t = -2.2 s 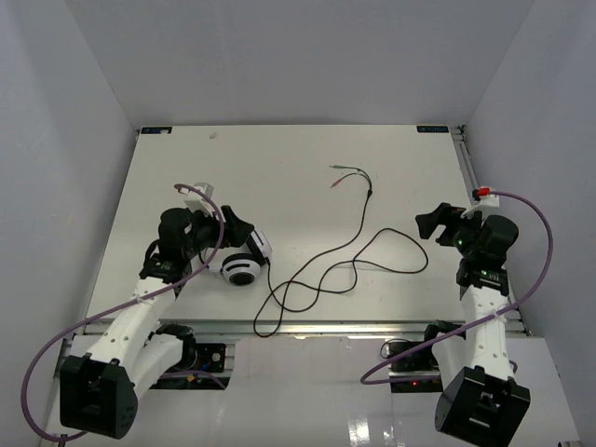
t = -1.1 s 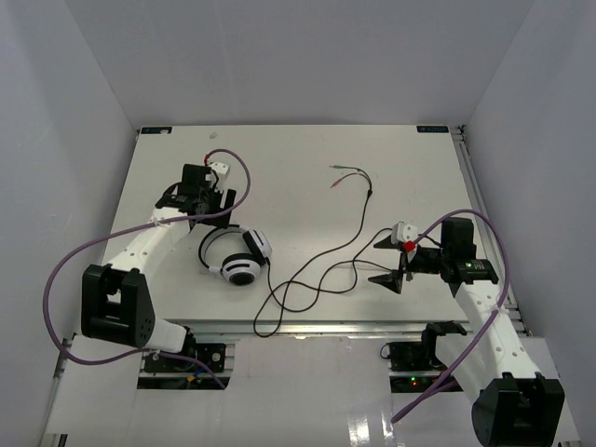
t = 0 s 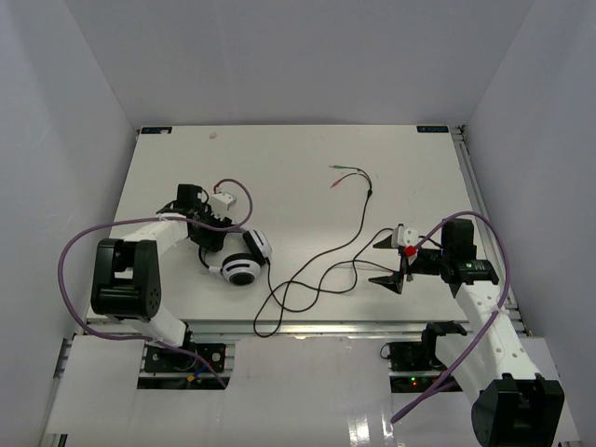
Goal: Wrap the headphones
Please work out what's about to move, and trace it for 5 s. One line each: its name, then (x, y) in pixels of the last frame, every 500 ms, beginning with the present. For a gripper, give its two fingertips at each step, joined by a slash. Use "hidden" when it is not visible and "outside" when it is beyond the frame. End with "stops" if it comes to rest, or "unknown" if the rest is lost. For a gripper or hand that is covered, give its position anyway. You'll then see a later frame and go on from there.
white and black headphones: (237, 256) (246, 246) (260, 230) (260, 209) (258, 190) (245, 164) (230, 143) (247, 152) (299, 194) (322, 221) (330, 239)
black headphone cable with two plugs: (333, 263) (334, 261) (336, 258) (338, 255) (335, 251) (327, 245) (321, 239) (323, 239) (328, 245) stops
robot's left gripper: (209, 239)/(222, 247) (220, 235)/(220, 235) (232, 233)/(232, 233) (234, 218)/(234, 218) (233, 204)/(233, 204) (225, 186)/(225, 186) (212, 171)/(212, 171) (229, 164)/(229, 164) (266, 212)/(266, 212) (285, 215)/(285, 215) (299, 227)/(299, 227)
robot's right gripper: (368, 278)/(372, 247) (368, 277)/(372, 246) (370, 272)/(378, 243) (335, 243)/(340, 220) (306, 255)/(301, 228) (316, 276)/(313, 264) (324, 267)/(324, 267) (355, 222)/(355, 222) (372, 196)/(372, 195) (356, 178)/(356, 178) (353, 177)/(353, 177)

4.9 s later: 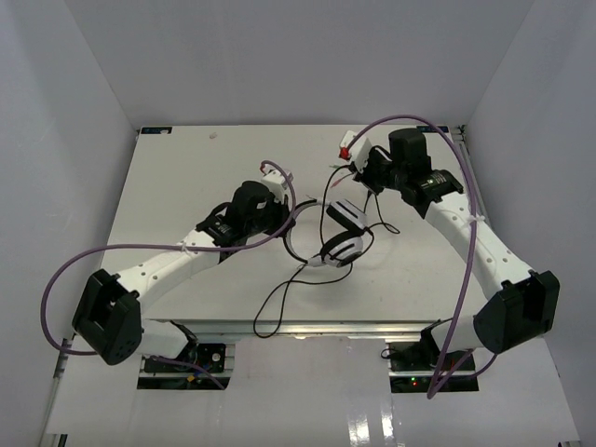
white and black headphones: (328, 234) (334, 233) (338, 200) (331, 162) (307, 128) (278, 107) (282, 149) (301, 190) (319, 230) (320, 214) (325, 177)
black headphone cable with two plugs: (332, 243) (332, 241) (332, 236) (329, 229) (322, 222) (312, 216) (315, 225) (316, 234) (317, 242) (317, 236) (319, 224)
robot's left gripper: (294, 222)/(294, 222) (302, 221)/(302, 221) (305, 191)/(305, 191) (303, 159)/(303, 159) (268, 142)/(268, 142) (242, 126)/(242, 126) (244, 164)/(244, 164) (259, 195)/(259, 195) (287, 218)/(287, 218) (283, 210)/(283, 210) (294, 168)/(294, 168)
robot's right gripper: (355, 175)/(355, 175) (358, 185)/(358, 185) (339, 213)/(340, 211) (328, 227)/(325, 219) (326, 250)/(324, 239) (324, 250)/(324, 250) (338, 200)/(338, 200) (347, 181)/(347, 180) (338, 180)/(339, 179) (339, 180)/(340, 178) (315, 206)/(315, 201)

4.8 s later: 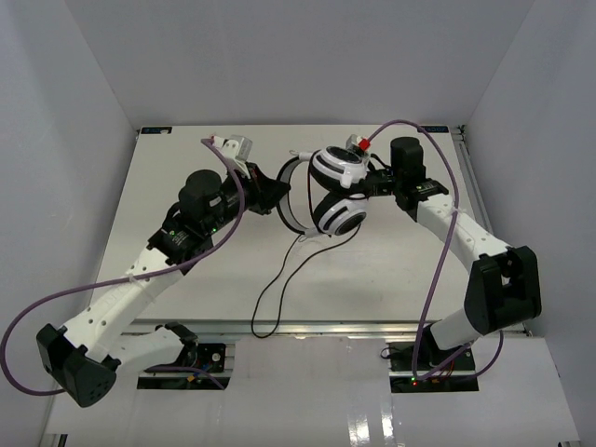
white and black headphones: (324, 191) (328, 148) (316, 100) (267, 95) (260, 156) (306, 231) (315, 237) (334, 191) (345, 150) (317, 93) (271, 100)
black headphone cable with two plugs: (319, 229) (319, 213) (318, 192) (306, 191) (313, 210) (330, 224) (334, 224) (335, 211) (340, 184) (323, 147) (302, 151)
robot's left gripper: (290, 185)/(290, 185) (285, 145)/(285, 145) (269, 108)/(269, 108) (225, 109)/(225, 109) (220, 165)/(220, 165) (271, 221)/(271, 221) (280, 221)/(280, 221) (298, 175)/(298, 175) (304, 138)/(304, 138) (268, 94)/(268, 94) (226, 104)/(226, 104)
robot's right gripper: (323, 202)/(323, 199) (308, 222)/(307, 216) (299, 253)/(295, 245) (305, 262)/(305, 262) (314, 207)/(314, 207) (332, 183)/(333, 182) (335, 185)/(335, 183) (305, 222)/(304, 217) (300, 245)/(297, 237) (308, 269)/(304, 261) (318, 267)/(318, 267)

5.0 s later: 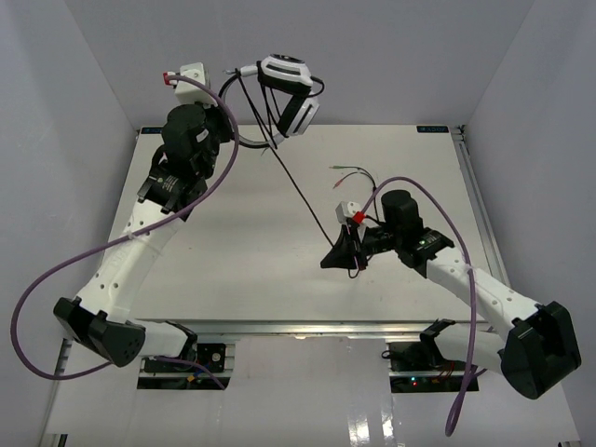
white and black headphones: (271, 100) (273, 148) (275, 186) (272, 171) (266, 159) (286, 189) (312, 229) (325, 232) (336, 188) (327, 123) (296, 104)
black headphone cable with two plugs: (302, 151) (305, 171) (308, 192) (306, 190) (300, 183) (312, 199) (329, 220) (335, 220) (333, 192) (322, 146) (300, 131)
robot's left gripper: (224, 107)/(224, 107) (218, 132)/(218, 132) (238, 186)/(238, 186) (230, 175)/(230, 175) (229, 169)/(229, 169) (259, 198)/(259, 198) (282, 223)/(282, 223) (289, 220)/(289, 220) (301, 167)/(301, 167) (282, 108)/(282, 108) (248, 95)/(248, 95)
robot's right gripper: (319, 265)/(319, 265) (334, 231)/(334, 231) (336, 203)/(336, 202) (345, 231)/(345, 230) (336, 243)/(336, 243) (328, 203)/(328, 203) (331, 189)/(331, 188) (343, 195)/(344, 193) (316, 227)/(316, 222) (311, 261)/(308, 254) (319, 271)/(319, 271)

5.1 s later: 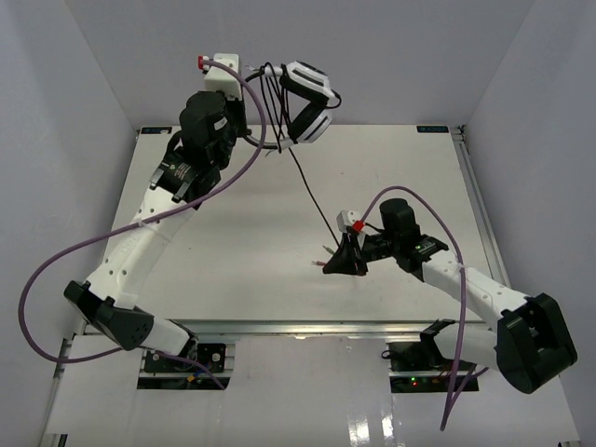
white and black headphones: (287, 105) (282, 166) (316, 239) (328, 252) (338, 225) (350, 201) (351, 200) (344, 196) (340, 184) (339, 178) (340, 177)
black headphone cable with two plugs: (293, 132) (293, 185) (321, 235) (327, 241) (336, 223) (343, 205) (343, 205) (338, 199) (334, 187) (332, 181) (332, 179)
robot's left gripper: (238, 102)/(238, 102) (242, 165)/(242, 165) (284, 230)/(284, 230) (300, 236)/(300, 236) (301, 199)/(301, 199) (313, 173)/(313, 173) (310, 168)/(310, 168) (300, 166)/(300, 166) (300, 168)/(300, 168) (294, 154)/(294, 154) (292, 152)/(292, 152)
robot's right gripper: (322, 270)/(322, 270) (342, 211)/(342, 211) (350, 195)/(351, 195) (346, 199)/(347, 199) (327, 213)/(327, 212) (325, 229)/(324, 225) (327, 231)/(326, 228) (329, 231)/(329, 228) (331, 238)/(331, 233) (332, 243)/(330, 234) (333, 245)/(333, 245)

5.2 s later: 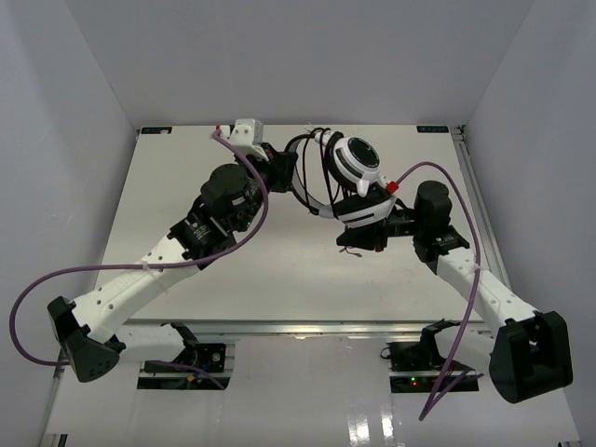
white and black headphones: (341, 178) (326, 149) (322, 141) (321, 156) (330, 190) (338, 224) (338, 238) (336, 249) (333, 251) stops
black headphone cable with two plugs: (332, 179) (319, 159) (315, 152) (316, 164) (325, 193) (334, 225) (334, 238) (333, 247) (331, 248) stops
robot's left gripper: (292, 151)/(292, 151) (280, 152)/(280, 152) (278, 149)/(278, 149) (273, 155)/(273, 155) (290, 184)/(290, 184) (306, 216)/(306, 216) (314, 234)/(314, 234) (309, 238)/(309, 238) (304, 244)/(304, 244) (303, 246)/(303, 246) (302, 250)/(302, 250)
robot's right gripper: (336, 241)/(336, 241) (339, 231)/(339, 230) (339, 229)/(339, 228) (344, 211)/(344, 211) (356, 224)/(356, 224) (369, 233)/(369, 233) (356, 239)/(356, 238) (344, 240)/(343, 238) (332, 239)/(331, 237) (325, 240)/(323, 237) (322, 244)/(318, 238)

